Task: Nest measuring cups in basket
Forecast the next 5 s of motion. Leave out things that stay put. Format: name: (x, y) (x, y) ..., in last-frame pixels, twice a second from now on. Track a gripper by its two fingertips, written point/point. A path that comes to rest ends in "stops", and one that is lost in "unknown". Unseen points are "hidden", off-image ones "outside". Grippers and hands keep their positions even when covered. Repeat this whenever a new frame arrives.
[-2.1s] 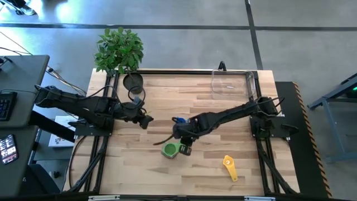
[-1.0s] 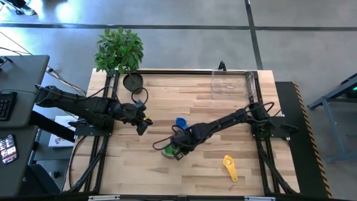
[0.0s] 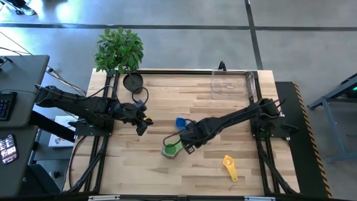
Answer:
blue measuring cup: (184, 127) (184, 127) (184, 127) (184, 127) (184, 127) (184, 127) (184, 127) (183, 127) (182, 126) (181, 124) (175, 135)
robot's left gripper: (152, 121)/(153, 123) (157, 116)/(157, 119) (165, 101)/(165, 107) (175, 104)/(175, 110) (179, 115)/(177, 120) (179, 121)/(177, 125) (179, 126)/(177, 131) (179, 126)/(177, 130) (178, 128)/(178, 128) (175, 128)/(175, 128) (172, 140)/(172, 140)
robot's right gripper: (197, 143)/(199, 142) (199, 124)/(201, 123) (202, 115)/(204, 114) (206, 105)/(208, 104) (207, 97)/(210, 96) (207, 97)/(209, 96) (207, 97)/(209, 95) (207, 97)/(209, 95) (206, 96)/(208, 95) (207, 96)/(209, 95) (210, 90)/(212, 89)

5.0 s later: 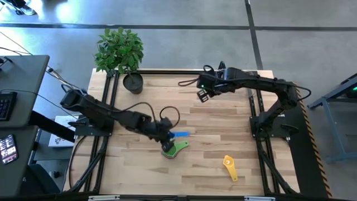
blue measuring cup: (175, 135) (173, 137) (175, 142) (175, 144) (175, 146) (175, 148) stops
robot's left gripper: (172, 140)/(172, 140) (169, 143)/(169, 143) (173, 149)/(173, 149) (171, 149)/(172, 149) (171, 148)/(172, 149) (171, 148)/(172, 150) (173, 151)/(174, 153) (172, 146)/(172, 148) (169, 134)/(169, 137) (168, 128)/(168, 131) (169, 124)/(169, 126)
robot's right gripper: (210, 90)/(212, 89) (210, 89)/(212, 87) (210, 89)/(212, 87) (209, 88)/(211, 87) (209, 88)/(211, 87) (209, 88)/(211, 87) (208, 94)/(210, 93) (208, 114)/(210, 112) (213, 135)/(214, 133) (224, 144)/(227, 143) (227, 153)/(229, 152)

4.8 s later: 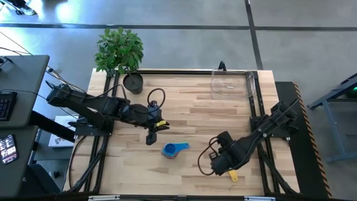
yellow measuring cup: (230, 167) hidden hidden hidden hidden (230, 167) (223, 162) (217, 156) (205, 136) (188, 126) (178, 128)
robot's left gripper: (169, 125)/(169, 127) (170, 122)/(170, 124) (170, 119)/(171, 121) (172, 118)/(172, 121) (172, 118)/(172, 120) (172, 118)/(172, 121) (170, 121)/(170, 124) (166, 127)/(166, 129) (163, 114)/(163, 116) (153, 97)/(154, 98) (149, 89)/(150, 90)
robot's right gripper: (226, 150)/(228, 149) (228, 157)/(231, 156) (229, 160)/(232, 159) (232, 160)/(235, 160) (233, 161)/(235, 160) (232, 162)/(234, 161) (230, 162)/(230, 162) (216, 151)/(216, 151) (201, 130)/(201, 130) (183, 121)/(183, 121) (171, 123)/(171, 123)

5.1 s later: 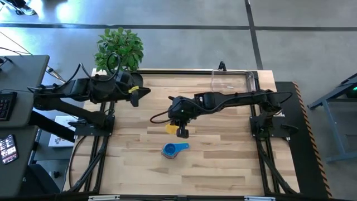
blue measuring cup: (175, 149) (175, 149) (175, 149) (175, 149) (175, 149) (176, 149) (179, 148) (183, 148) stops
yellow measuring cup: (176, 128) (184, 126) (190, 124) (190, 122) (190, 121) (190, 121) (191, 124) (193, 127) (190, 131) (185, 137) (183, 141)
red measuring cup: (174, 150) (174, 150) (174, 150) (174, 150) (174, 150) (175, 150) (178, 149) (182, 149) stops
robot's left gripper: (149, 89)/(150, 90) (153, 108)/(155, 109) (154, 133)/(156, 134) (153, 144)/(154, 145) (152, 149)/(154, 150) (158, 152)/(160, 153) (164, 147)/(166, 147) (164, 147)/(166, 148) (155, 133)/(157, 135) (150, 115)/(151, 116) (148, 108)/(149, 110)
robot's right gripper: (171, 124)/(171, 124) (184, 123)/(184, 123) (186, 119)/(186, 119) (186, 117)/(186, 117) (186, 117)/(186, 117) (186, 117)/(186, 117) (186, 117)/(186, 117) (189, 120)/(189, 120) (185, 128)/(185, 128) (178, 132)/(178, 132) (179, 139)/(179, 139)

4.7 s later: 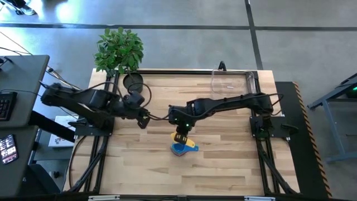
yellow measuring cup: (182, 140) (183, 142) (184, 144) stops
robot's left gripper: (148, 111)/(149, 112) (148, 107)/(149, 109) (148, 107)/(149, 108) (148, 107)/(149, 108) (148, 109)/(149, 110) (145, 114)/(146, 116) (147, 125)/(147, 128) (147, 127)/(146, 129) (145, 128)/(144, 130) (144, 130)/(143, 132) (142, 127)/(142, 129)
robot's right gripper: (178, 134)/(178, 134) (179, 141)/(179, 141) (180, 142)/(180, 142) (179, 142)/(180, 140) (180, 142)/(181, 140) (180, 145)/(182, 143) (178, 142)/(180, 140) stops

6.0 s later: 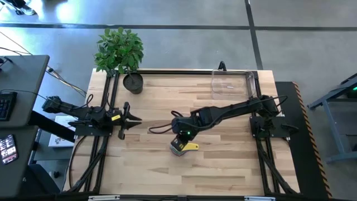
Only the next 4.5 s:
robot's right gripper: (179, 142)/(180, 141) (179, 143)/(180, 141) (178, 145)/(181, 140) (178, 146)/(181, 138) (189, 147)/(188, 138) (190, 146)/(189, 134) (188, 150)/(188, 139) stops

